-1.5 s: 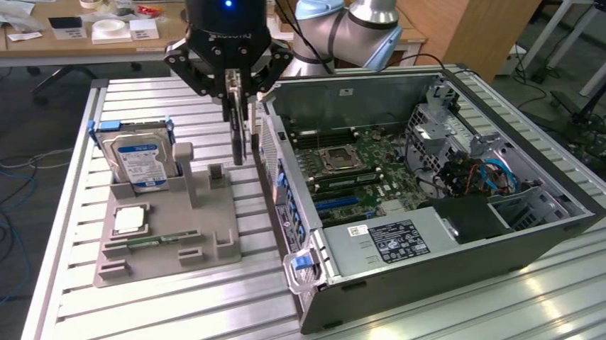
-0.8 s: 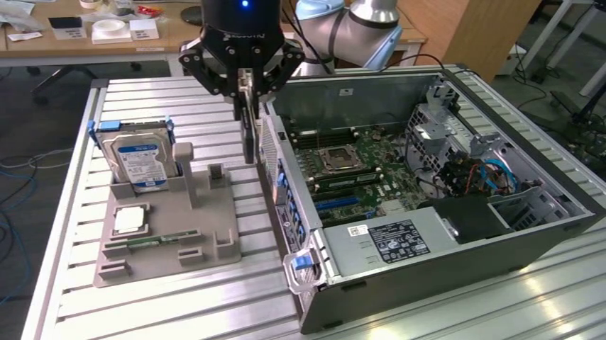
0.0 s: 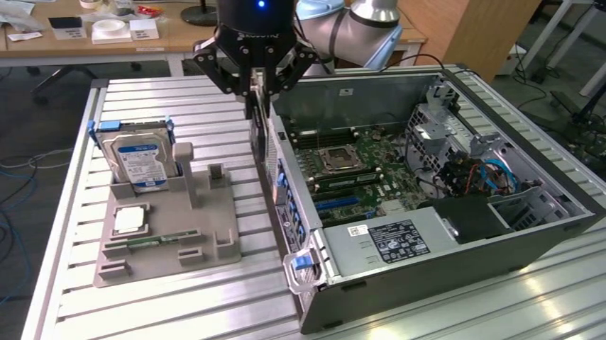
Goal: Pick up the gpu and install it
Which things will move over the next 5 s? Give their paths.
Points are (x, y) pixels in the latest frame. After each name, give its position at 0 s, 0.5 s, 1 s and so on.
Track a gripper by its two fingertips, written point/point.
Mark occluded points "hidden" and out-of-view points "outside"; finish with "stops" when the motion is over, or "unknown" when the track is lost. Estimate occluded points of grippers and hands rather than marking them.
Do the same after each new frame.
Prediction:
graphics card: (259, 113) (265, 113) (271, 112) (276, 111) (281, 111) (286, 110) (291, 110) (295, 110) (300, 109) stops
gripper: (263, 115)/(250, 115) (269, 114)/(256, 115) (274, 114)/(261, 114) (279, 113)/(266, 114) (284, 113)/(271, 113) (289, 112)/(276, 113) (294, 112)/(281, 112) (298, 111)/(285, 112) (302, 111)/(289, 111) stops

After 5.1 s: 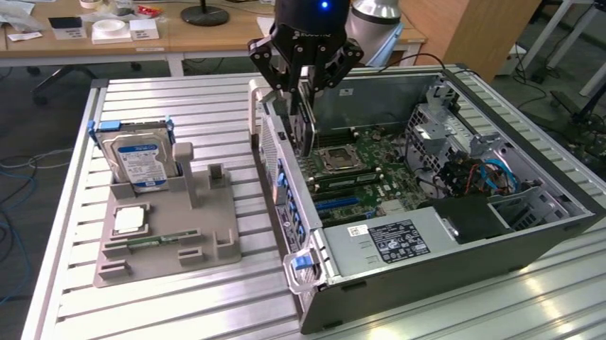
graphics card: (304, 109) (308, 108) (312, 108) (315, 108) (321, 107) (326, 106) (333, 105) (340, 104) (347, 103) (353, 102) (359, 102)
gripper: (305, 110)/(292, 111) (306, 110)/(294, 111) (311, 110)/(299, 111) (316, 109)/(304, 110) (322, 109)/(310, 109) (328, 108)/(316, 109) (335, 108)/(323, 108) (341, 107)/(330, 108) (348, 106)/(337, 107) (355, 106)/(344, 106) (362, 105)/(351, 105)

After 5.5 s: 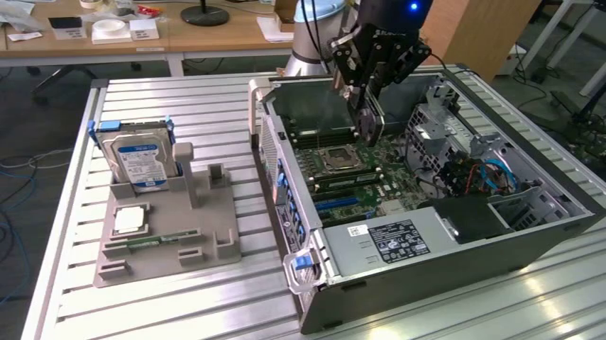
graphics card: (365, 101) (370, 101) (374, 100) (378, 100) (382, 99) (385, 99) (389, 98) (393, 97) stops
gripper: (368, 104)/(357, 105) (374, 104)/(363, 104) (379, 103)/(369, 103) (384, 103)/(374, 103) (384, 102)/(374, 103) (386, 102)/(375, 103) (392, 102)/(381, 102) (397, 101)/(387, 102) stops

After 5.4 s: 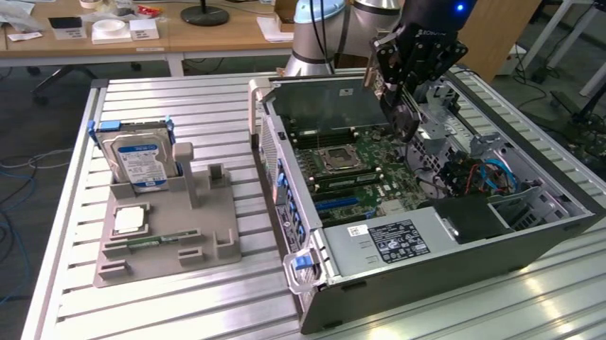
graphics card: (397, 97) (397, 97) (398, 97) (401, 97) (410, 95) (418, 95) (422, 94) (424, 94) (426, 94) stops
gripper: (401, 101)/(391, 101) (401, 101)/(391, 101) (402, 101)/(392, 101) (407, 100)/(397, 101) (415, 100)/(406, 100) (423, 99)/(414, 99) (431, 98)/(421, 99) (437, 98)/(428, 98) stops

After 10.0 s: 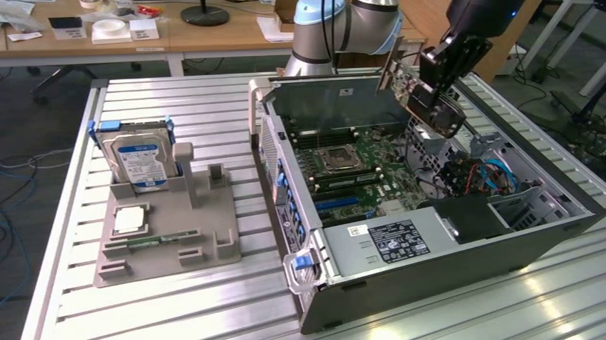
graphics card: (424, 96) (423, 97) (421, 97) (420, 97) (419, 98) (417, 99) (415, 100) stops

